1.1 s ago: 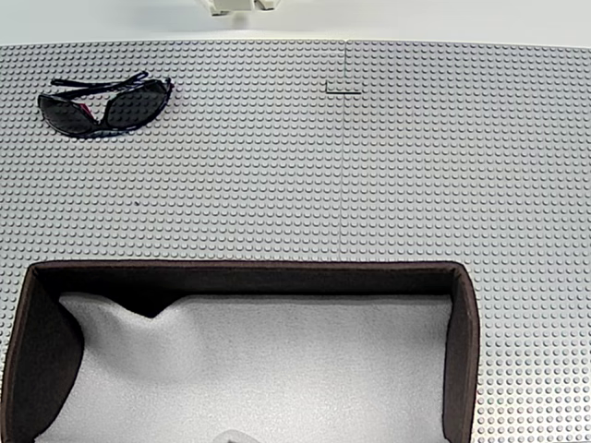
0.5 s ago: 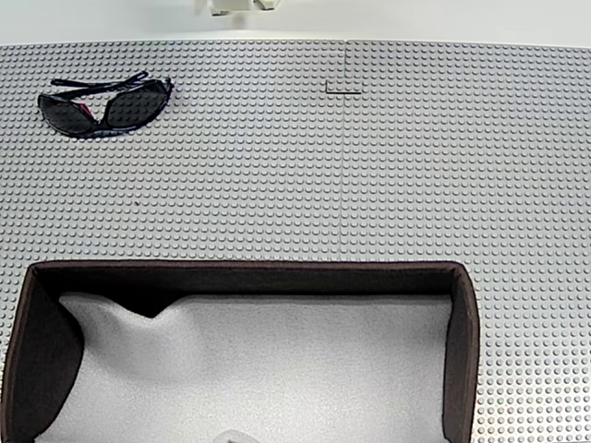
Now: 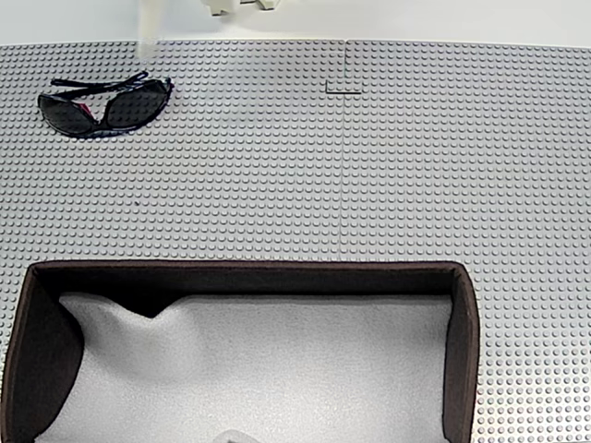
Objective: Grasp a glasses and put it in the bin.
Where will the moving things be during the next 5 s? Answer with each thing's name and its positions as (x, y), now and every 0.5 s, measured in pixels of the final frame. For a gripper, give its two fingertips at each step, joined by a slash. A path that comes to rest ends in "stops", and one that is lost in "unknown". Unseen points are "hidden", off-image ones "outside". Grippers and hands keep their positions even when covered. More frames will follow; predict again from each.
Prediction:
black and pink sunglasses: (105, 106) (105, 106) (104, 104) (102, 99) (98, 96) (96, 93) (97, 130) (130, 239) (214, 363) (240, 415) (226, 420)
white robot gripper: (146, 59)/(151, 46) (123, 106)/(131, 77) (116, 113)/(123, 87) (107, 101)/(113, 87) (104, 78)/(110, 71) (112, 39)/(118, 38) (120, 49)/(125, 48) (118, 132)/(125, 119) (127, 193)/(137, 159) (148, 150)/(156, 121) (176, 37)/(180, 31)

